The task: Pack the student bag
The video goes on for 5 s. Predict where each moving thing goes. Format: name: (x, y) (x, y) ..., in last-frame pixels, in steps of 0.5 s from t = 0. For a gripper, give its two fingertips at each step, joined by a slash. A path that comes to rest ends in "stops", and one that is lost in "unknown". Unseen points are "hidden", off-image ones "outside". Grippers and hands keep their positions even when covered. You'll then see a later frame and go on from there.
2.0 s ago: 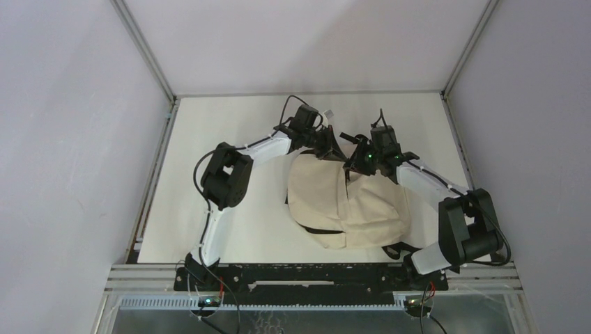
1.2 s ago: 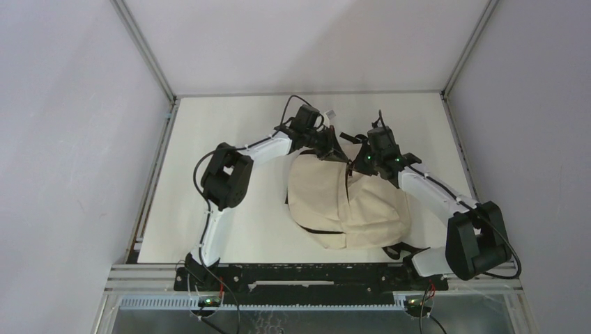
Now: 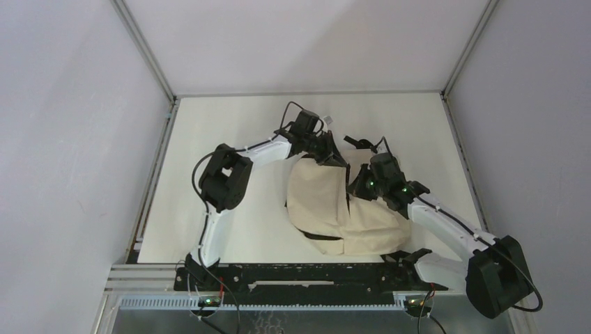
beige fabric backpack: (348, 201) (344, 191) (344, 191) (344, 191) (343, 190) (341, 187) (339, 185) stops
robot's left gripper: (346, 164)/(346, 164) (340, 153)/(340, 153) (338, 154)/(338, 154) (314, 135)/(329, 130) (282, 165)/(298, 159) (300, 160)/(300, 160) (312, 142)/(312, 142) (314, 138)/(314, 138) (309, 139)/(316, 135) (290, 165)/(300, 170) (327, 225)/(332, 237)
robot's right gripper: (347, 190)/(347, 190) (348, 210)/(348, 210) (353, 213)/(353, 213) (364, 213)/(376, 217) (371, 217)/(381, 223) (373, 198)/(383, 204) (335, 213)/(352, 209) (336, 205)/(340, 203) (351, 196)/(351, 196) stops

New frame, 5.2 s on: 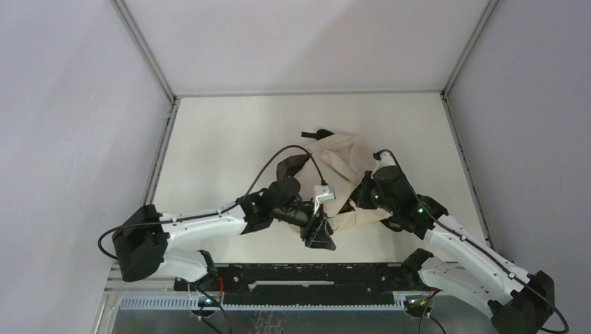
robot's left gripper: (333, 233)/(336, 246) (349, 222)/(355, 237) (343, 198)/(351, 205) (352, 214)/(355, 217) (353, 218)/(353, 218) (356, 217)/(356, 217) (355, 214)/(355, 214) (343, 215)/(343, 215) (331, 220)/(331, 220) (326, 223)/(326, 223) (327, 227)/(327, 227)
robot's right gripper: (351, 194)/(351, 194) (349, 194)/(349, 194) (351, 195)/(351, 195) (353, 195)/(353, 195) (356, 197)/(356, 197) (367, 201)/(379, 204) (366, 216)/(376, 221) (365, 213)/(369, 215) (355, 206)/(361, 208) (345, 207)/(354, 217) (339, 217)/(346, 228)

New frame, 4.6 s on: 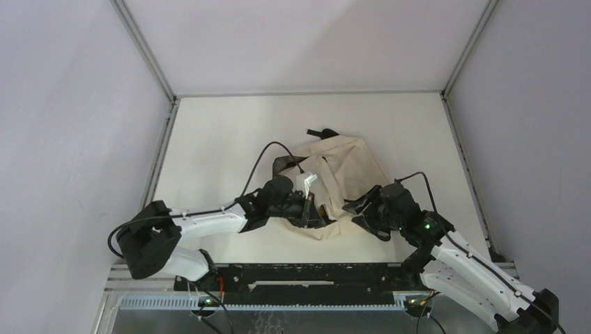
beige fabric backpack: (332, 187) (332, 187) (332, 187) (335, 187) (343, 185) (347, 183) stops
robot's left gripper: (325, 224)/(325, 224) (328, 227)/(328, 227) (327, 227)/(327, 227) (314, 225)/(314, 225) (296, 221)/(296, 221) (300, 220)/(300, 220) (303, 216)/(303, 216) (303, 212)/(303, 212) (295, 201)/(295, 201) (282, 182)/(282, 182) (280, 179)/(280, 179)
robot's right gripper: (345, 207)/(353, 219) (338, 216)/(345, 228) (341, 222)/(341, 222) (352, 220)/(352, 220) (368, 217)/(368, 217) (375, 183)/(390, 196) (324, 236)/(337, 222) (316, 225)/(327, 211) (324, 212)/(324, 212) (334, 211)/(335, 211) (309, 218)/(326, 203)

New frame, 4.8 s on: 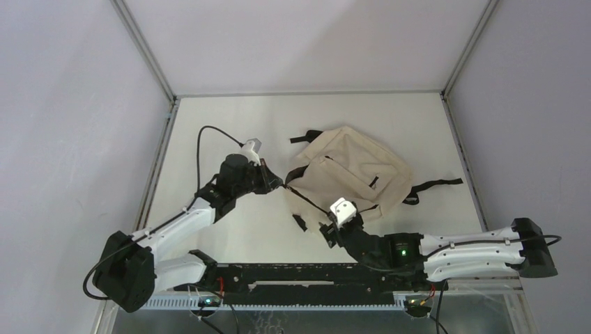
beige fabric backpack: (348, 180) (348, 180) (349, 186) (350, 193) (350, 196) (351, 196) (351, 196) (350, 196) (350, 198) stops
robot's left gripper: (281, 180)/(281, 180) (280, 180)/(280, 180) (285, 172)/(285, 172) (287, 154)/(287, 154) (288, 207)/(301, 216) (293, 217)/(300, 221) (305, 211)/(305, 211) (295, 204)/(295, 204) (288, 184)/(288, 184) (286, 189)/(291, 190) (279, 190)/(291, 194)
robot's right gripper: (321, 223)/(336, 210) (300, 205)/(314, 190) (308, 205)/(308, 205) (323, 226)/(323, 226) (332, 218)/(332, 218) (332, 218)/(332, 218) (332, 219)/(332, 219) (331, 220)/(331, 220) (334, 227)/(336, 226) (308, 230)/(327, 210) (315, 220)/(315, 220)

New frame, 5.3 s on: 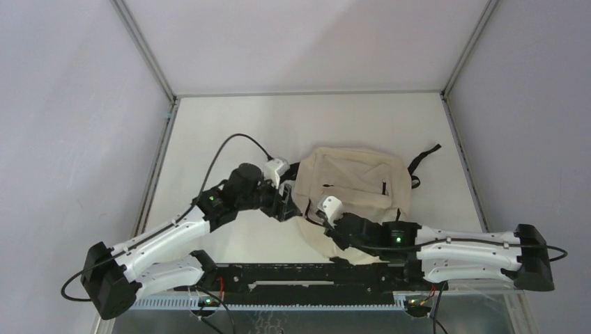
robot's left gripper: (286, 202)/(300, 211) (292, 214)/(304, 226) (305, 220)/(306, 221) (301, 210)/(301, 210) (304, 209)/(304, 209) (311, 222)/(311, 222) (316, 232)/(316, 232) (312, 225)/(312, 225) (306, 219)/(306, 219) (300, 207)/(300, 207) (291, 184)/(301, 184)
robot's right gripper: (327, 229)/(327, 229) (334, 230)/(334, 230) (334, 230)/(334, 230) (332, 228)/(332, 228) (340, 226)/(340, 226) (331, 241)/(340, 232) (319, 243)/(327, 234) (322, 239)/(322, 239) (323, 245)/(323, 245) (326, 250)/(326, 250) (320, 245)/(329, 235)

